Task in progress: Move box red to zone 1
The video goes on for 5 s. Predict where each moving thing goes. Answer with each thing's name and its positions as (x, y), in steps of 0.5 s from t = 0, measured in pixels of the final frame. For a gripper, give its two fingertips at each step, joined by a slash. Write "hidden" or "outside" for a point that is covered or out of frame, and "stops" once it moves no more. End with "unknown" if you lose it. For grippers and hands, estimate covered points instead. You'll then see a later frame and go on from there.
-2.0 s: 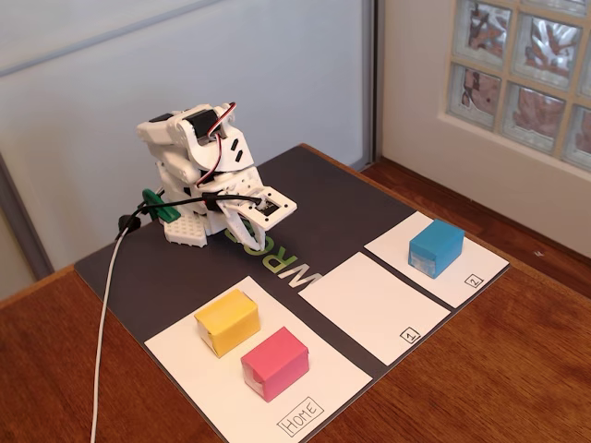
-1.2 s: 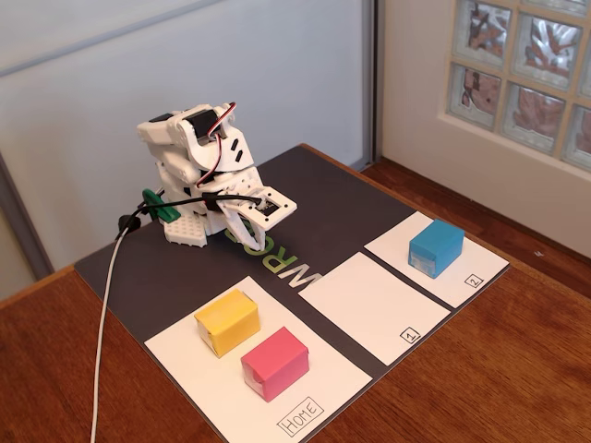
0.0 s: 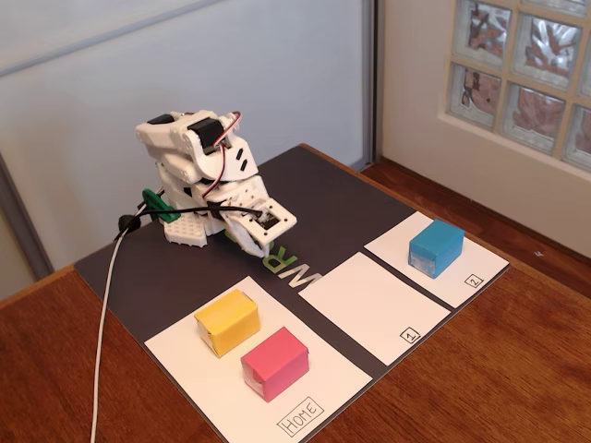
white robot gripper: (267, 255)/(262, 257) (281, 258)/(276, 258) (295, 261)/(290, 260) (288, 290)/(267, 279) (274, 325)/(234, 303) (285, 352)/(243, 323) (304, 368)/(260, 337) (299, 359)/(256, 331) (294, 367)/(250, 341) (300, 374)/(254, 352) (305, 380)/(259, 363)

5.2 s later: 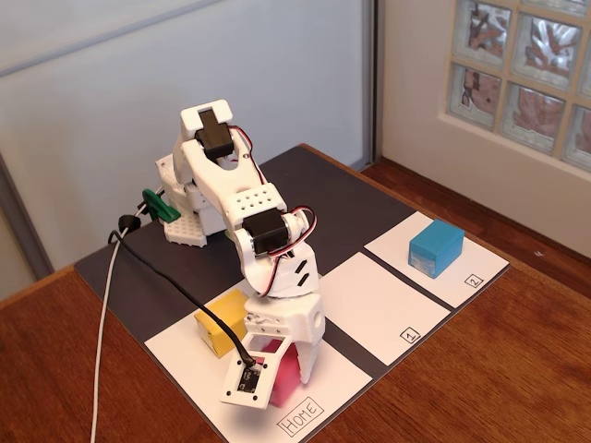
red box: (276, 371) (285, 374) (277, 355) (296, 314) (321, 268) (347, 222) (367, 259) (370, 281) (370, 284) (372, 291) (372, 291)
white robot gripper: (305, 383)/(259, 366) (306, 383)/(269, 370) (302, 362)/(260, 354) (317, 317)/(281, 319) (337, 265)/(309, 279) (357, 213)/(337, 239) (377, 251)/(359, 278) (379, 269)/(364, 296) (377, 271)/(363, 300) (379, 272)/(352, 308) (360, 219)/(343, 240)

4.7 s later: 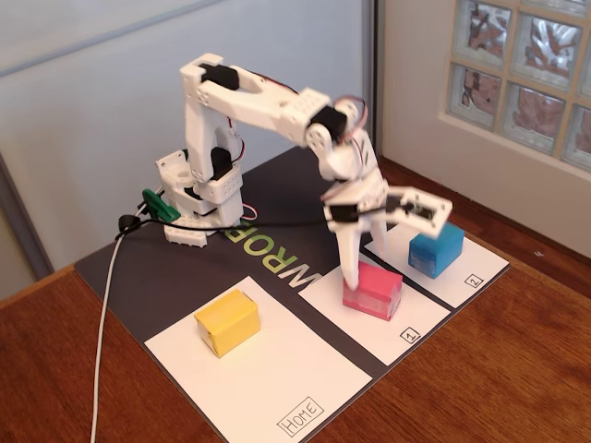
white robot gripper: (381, 255)/(353, 290) (346, 196)/(337, 207) (286, 210)/(281, 213) (258, 237)/(254, 238) (259, 250)/(255, 252) stops

